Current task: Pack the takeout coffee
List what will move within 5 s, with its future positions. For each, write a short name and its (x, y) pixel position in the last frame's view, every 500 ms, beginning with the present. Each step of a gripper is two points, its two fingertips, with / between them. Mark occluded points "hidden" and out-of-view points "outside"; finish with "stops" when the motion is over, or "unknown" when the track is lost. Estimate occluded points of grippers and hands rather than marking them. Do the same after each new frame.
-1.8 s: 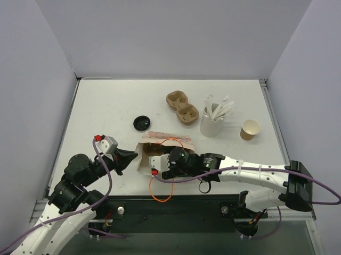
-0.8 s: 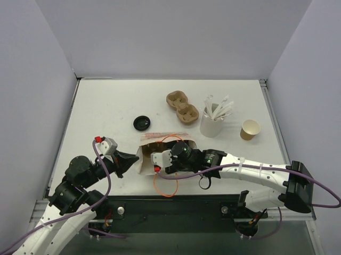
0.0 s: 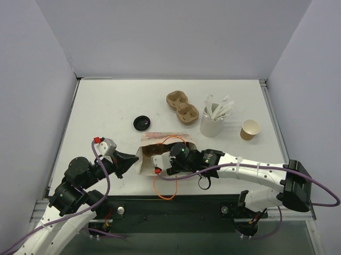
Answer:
robot's right gripper: (178, 157)/(177, 144) (178, 156)/(177, 143) (177, 155)/(176, 143) (175, 152)/(175, 138) (174, 160)/(173, 146) (167, 160)/(167, 146) (169, 155)/(169, 143) (175, 155)/(175, 142) (179, 155)/(179, 143) stops

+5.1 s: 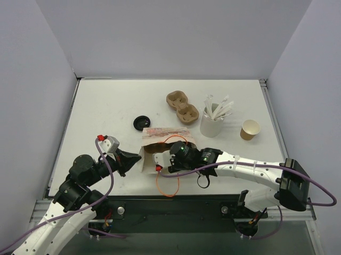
robot's right gripper: (181, 156)/(180, 143) (181, 155)/(180, 142) (182, 154)/(181, 142) (183, 154)/(182, 142) (184, 154)/(182, 142) (185, 154)/(183, 141) (186, 155)/(184, 142) (184, 154)/(183, 141) (186, 153)/(185, 140) stops

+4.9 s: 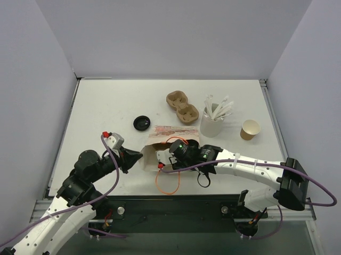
paper bag with orange handles: (172, 149) (176, 149) (179, 149) (180, 148) stops
robot's left gripper: (142, 153)/(142, 154) (140, 147)/(144, 150) (141, 147)/(146, 151) (143, 148)/(148, 150) (149, 152)/(155, 155) (146, 148)/(153, 151) (149, 149)/(156, 152) (148, 149)/(156, 153) (151, 150)/(156, 153) (153, 152)/(154, 152) (154, 153)/(154, 153)

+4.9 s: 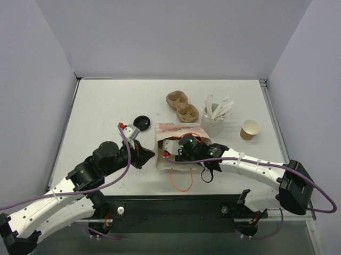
paper bag with orange handles: (182, 146) (181, 145) (179, 144) (178, 143) (177, 142) (179, 144) (178, 144) (177, 142) (177, 142) (174, 143) (167, 135)
brown pulp cup carrier: hidden hidden hidden hidden hidden hidden (176, 138) (175, 140) (175, 144) (172, 150) hidden
robot's left gripper: (154, 153)/(154, 153) (154, 153)/(154, 153) (154, 153)/(154, 153) (154, 153)/(154, 153) (153, 153)/(153, 153) (154, 150)/(154, 150) (153, 148)/(153, 148) (151, 148)/(151, 148) (149, 147)/(149, 147) (146, 149)/(146, 149) (137, 138)/(144, 139)
robot's right gripper: (190, 149)/(192, 137) (190, 148)/(191, 136) (187, 145)/(190, 133) (186, 144)/(189, 132) (186, 143)/(189, 131) (189, 146)/(192, 132) (189, 147)/(191, 132) (187, 147)/(190, 131) (185, 148)/(188, 134) (179, 150)/(182, 138) (169, 136)/(176, 123)

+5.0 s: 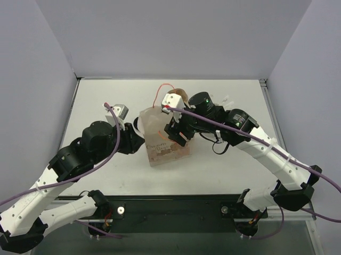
white wrapped straw: (218, 109) (218, 109) (218, 109) (218, 110) (218, 109) (221, 102) (220, 99) (196, 104) (166, 117) (160, 127) (160, 129)
robot's left gripper: (137, 139)/(144, 140) (129, 130)/(141, 133) (114, 135)/(132, 140) (111, 138)/(130, 143) (111, 138)/(130, 143) (113, 136)/(132, 142) (120, 130)/(140, 138) (119, 128)/(139, 136) (111, 128)/(132, 136) (111, 127)/(132, 135) (114, 121)/(134, 130)
robot's right gripper: (169, 137)/(175, 124) (190, 107)/(201, 101) (222, 105)/(230, 105) (221, 103)/(227, 103) (223, 99)/(223, 99) (233, 93)/(233, 93) (249, 83)/(249, 83) (215, 89)/(215, 89) (169, 102)/(169, 101) (165, 113)/(180, 97) (188, 117)/(211, 113)

